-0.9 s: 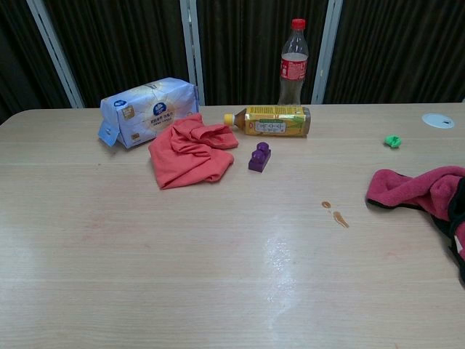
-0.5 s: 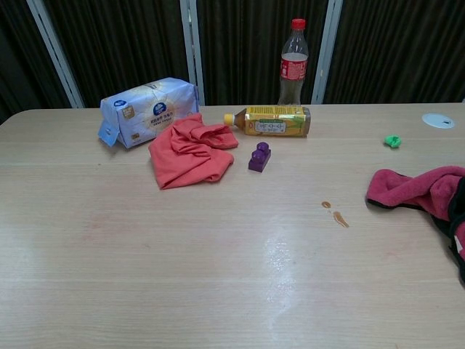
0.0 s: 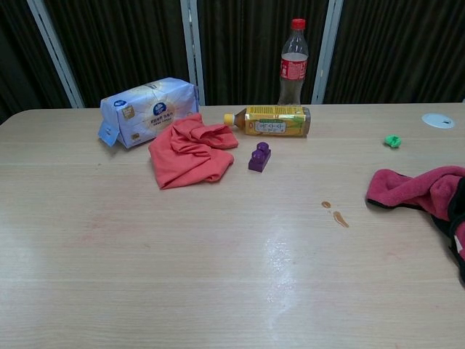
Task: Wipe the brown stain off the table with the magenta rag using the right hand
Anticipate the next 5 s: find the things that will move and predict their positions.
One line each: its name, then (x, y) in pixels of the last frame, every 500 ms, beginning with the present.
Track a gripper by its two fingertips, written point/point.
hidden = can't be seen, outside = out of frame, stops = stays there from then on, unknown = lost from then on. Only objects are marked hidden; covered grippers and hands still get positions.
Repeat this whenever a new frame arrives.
magenta rag with black trim: (438, 202) (438, 202) (438, 202) (435, 202) (418, 198) (351, 204) (340, 217) (392, 209) (416, 204) (320, 235) (341, 225)
right gripper: outside outside (453, 152)/(464, 200) (428, 166)/(455, 213) (408, 165)/(421, 195) (334, 170)/(345, 201) (335, 189)/(346, 221) (398, 180)/(407, 209) (414, 176)/(424, 205) (305, 203)/(320, 239) (336, 187)/(352, 219)

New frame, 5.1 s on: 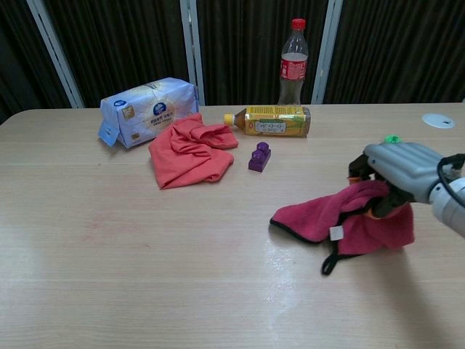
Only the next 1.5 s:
magenta rag with black trim: (352, 221) (428, 177) (429, 191) (423, 212)
right gripper: (349, 182)/(365, 212) (434, 129)/(449, 169) (448, 114)/(464, 167) outside

